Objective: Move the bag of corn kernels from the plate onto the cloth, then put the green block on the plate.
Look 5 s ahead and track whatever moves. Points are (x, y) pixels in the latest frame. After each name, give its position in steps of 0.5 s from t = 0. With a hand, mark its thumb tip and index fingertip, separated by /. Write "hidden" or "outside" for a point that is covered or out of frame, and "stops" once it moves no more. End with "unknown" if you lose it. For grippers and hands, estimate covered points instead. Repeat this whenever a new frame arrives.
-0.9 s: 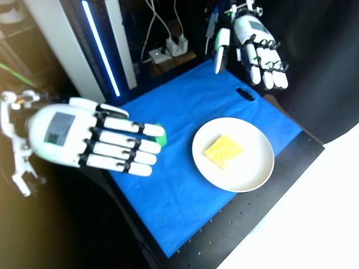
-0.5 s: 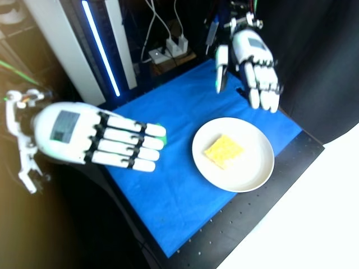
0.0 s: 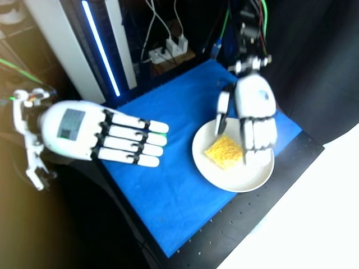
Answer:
yellow bag of corn kernels: (224, 151) (223, 150) (220, 141) (212, 118) (205, 96) (207, 97) stops
left robot hand: (132, 120)/(168, 128) (133, 120)/(167, 129) (134, 120)/(167, 130) (134, 120)/(167, 130) (134, 119)/(168, 130) (139, 118)/(173, 127) (150, 121)/(184, 133) (156, 126)/(182, 133) (176, 126)/(199, 128) (201, 131)/(223, 133) (222, 141)/(240, 146)
right robot hand: (217, 134)/(248, 164) (217, 138)/(240, 161) (214, 132)/(232, 151) (208, 110)/(223, 129) (201, 89)/(214, 106) (192, 75)/(227, 94) (202, 70)/(245, 84) (209, 69)/(251, 80) (211, 70)/(254, 81) (212, 72)/(255, 83) (212, 76)/(254, 86)

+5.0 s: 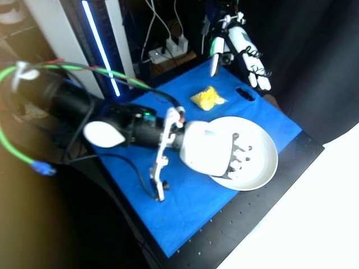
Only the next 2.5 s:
left robot hand: (222, 141)/(240, 146) (225, 140)/(242, 145) (224, 137)/(252, 145) (221, 132)/(263, 140) (209, 97)/(254, 97) (169, 90)/(213, 97)
right robot hand: (212, 76)/(254, 86) (212, 76)/(254, 86) (214, 76)/(254, 87) (215, 77)/(255, 87) (215, 75)/(256, 85) (219, 68)/(262, 76)

